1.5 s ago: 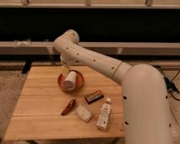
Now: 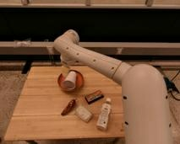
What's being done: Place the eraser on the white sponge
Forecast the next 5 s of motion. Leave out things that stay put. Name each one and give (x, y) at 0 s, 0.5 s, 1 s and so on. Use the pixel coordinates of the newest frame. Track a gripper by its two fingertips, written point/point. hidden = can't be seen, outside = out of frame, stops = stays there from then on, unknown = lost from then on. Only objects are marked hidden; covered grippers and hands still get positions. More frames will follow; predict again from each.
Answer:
orange and black eraser: (94, 97) (94, 97) (94, 97) (94, 97) (94, 97) (94, 97) (94, 97) (94, 97) (93, 98) (92, 98) (87, 97)
robot's right gripper: (65, 76)/(73, 62) (65, 76)/(73, 62) (68, 78)/(75, 63) (79, 86)/(86, 71) (89, 97)/(96, 83) (91, 102)/(97, 89) (89, 103)/(95, 89) (89, 105)/(94, 91) (92, 103)/(95, 94) (92, 97)/(93, 95) (87, 95)/(87, 94)

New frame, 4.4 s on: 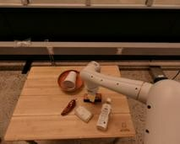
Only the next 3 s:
orange and black eraser: (93, 98) (88, 96) (85, 101) (83, 107) (83, 111) stops
robot's right gripper: (93, 98)/(93, 96) (88, 94)/(89, 93) (83, 100)/(83, 99) (84, 106)/(84, 105) (83, 113)/(85, 105) (81, 118)/(86, 100) (81, 117)/(86, 99)

